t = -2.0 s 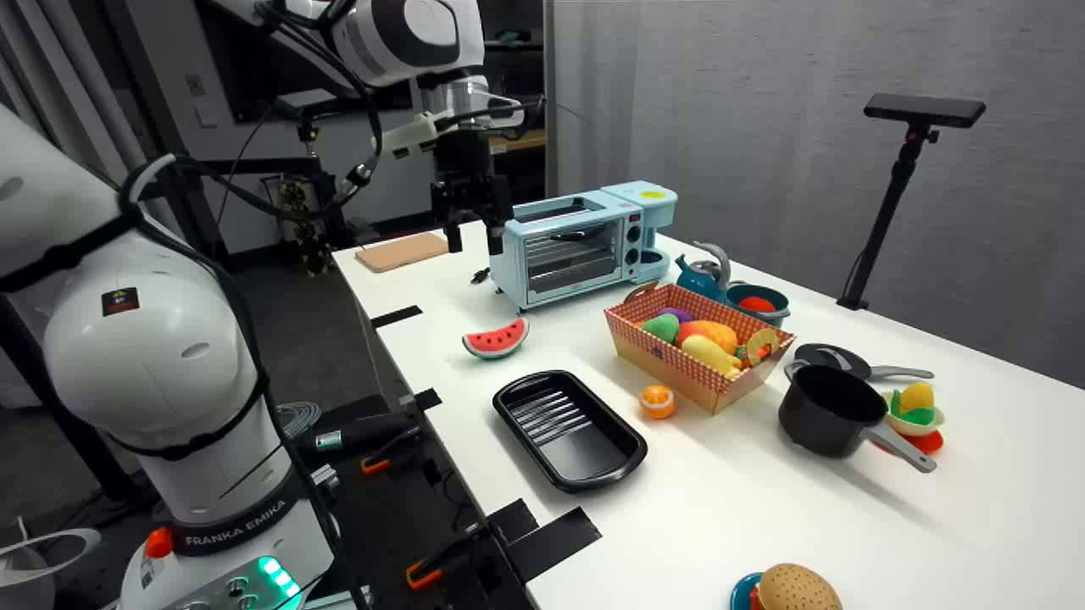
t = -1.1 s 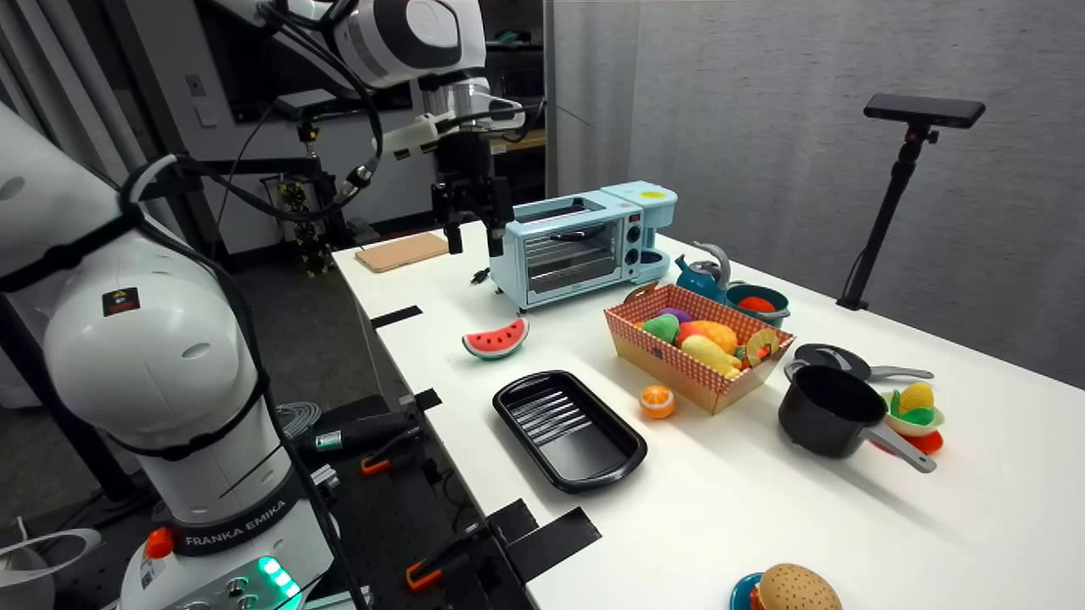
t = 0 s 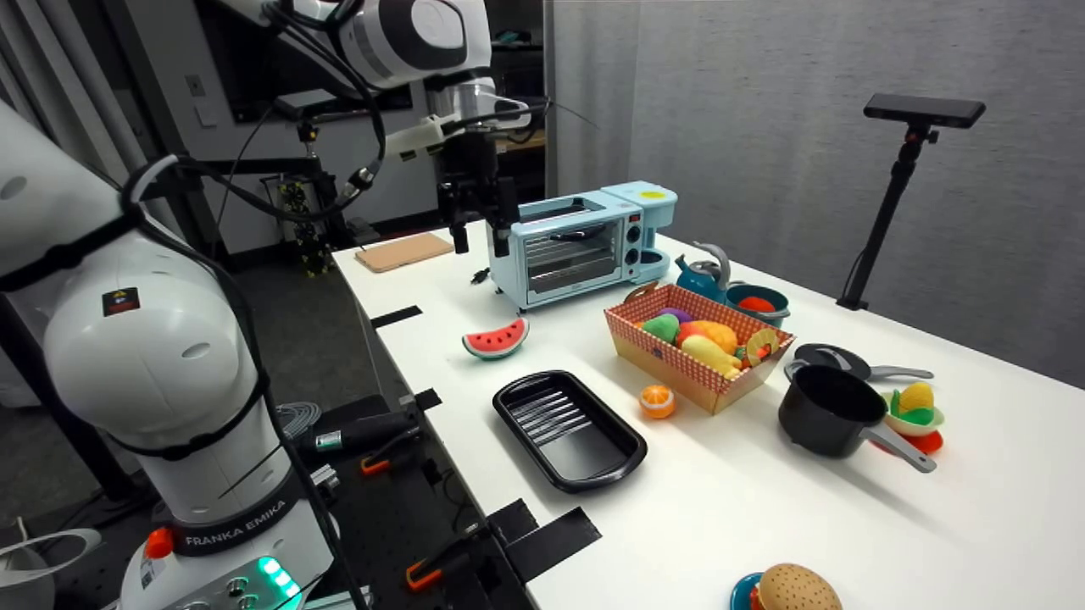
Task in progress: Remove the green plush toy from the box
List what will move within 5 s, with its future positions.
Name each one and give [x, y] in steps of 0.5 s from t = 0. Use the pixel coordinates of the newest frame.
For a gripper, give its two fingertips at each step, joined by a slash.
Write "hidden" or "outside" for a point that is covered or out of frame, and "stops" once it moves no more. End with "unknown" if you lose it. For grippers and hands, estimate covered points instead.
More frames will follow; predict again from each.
gripper: [503, 254]/[465, 252] [534, 243]/[496, 241] [549, 247]/[515, 240] [554, 252]/[527, 241] [577, 255]/[554, 240] [605, 259]/[584, 242] [630, 260]/[611, 243] [633, 262]/[613, 244] [639, 275]/[620, 256] [661, 285]/[641, 266] [671, 295]/[652, 275]

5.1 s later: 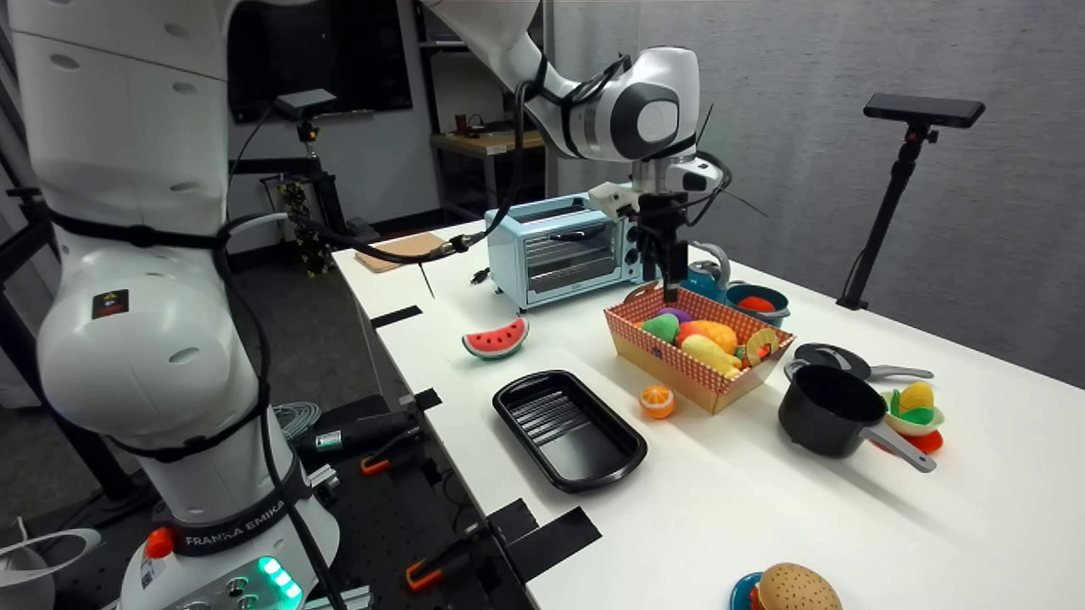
gripper: [670, 300]/[650, 280] [669, 309]/[649, 289] [676, 317]/[656, 296] [666, 340]/[647, 317] [661, 342]/[640, 319] [662, 328]/[639, 306] [676, 311]/[650, 291] [678, 323]/[652, 303] [673, 328]/[651, 310] [667, 328]/[660, 322] [665, 325]/[663, 324]

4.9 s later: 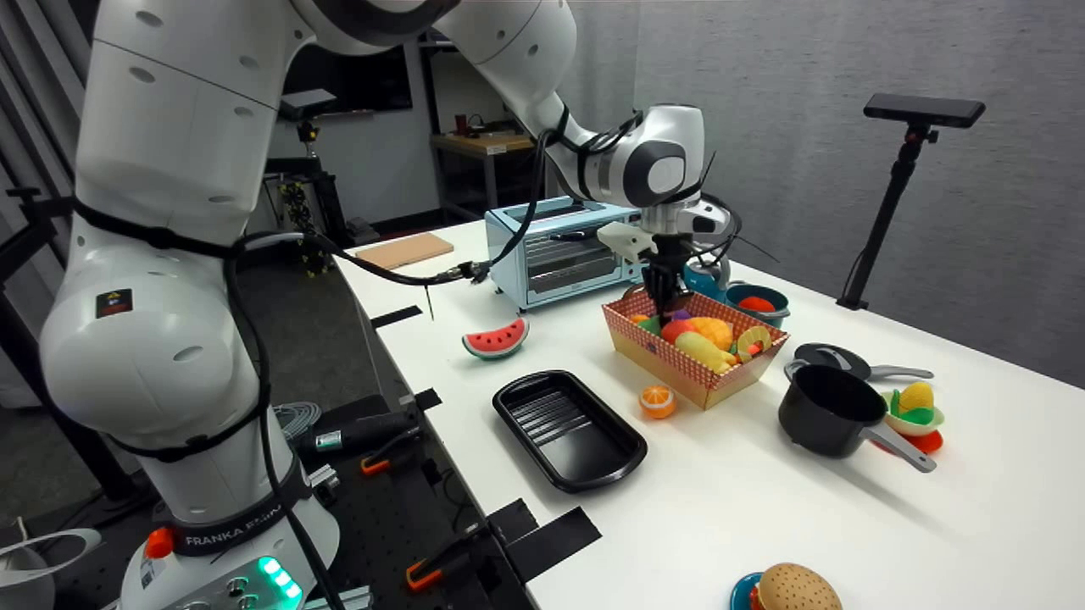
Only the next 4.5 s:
green plush pear: [656, 325] [652, 312] [637, 297] [622, 302] [607, 309] [603, 320] [610, 326] [604, 316] [603, 332] [607, 351]
gripper: [665, 326]/[663, 324] [665, 302]/[663, 300] [650, 281]/[648, 280] [632, 286]/[630, 285] [621, 293]/[620, 291] [613, 306]/[608, 301] [612, 303]/[593, 287] [606, 288]/[581, 270] stops

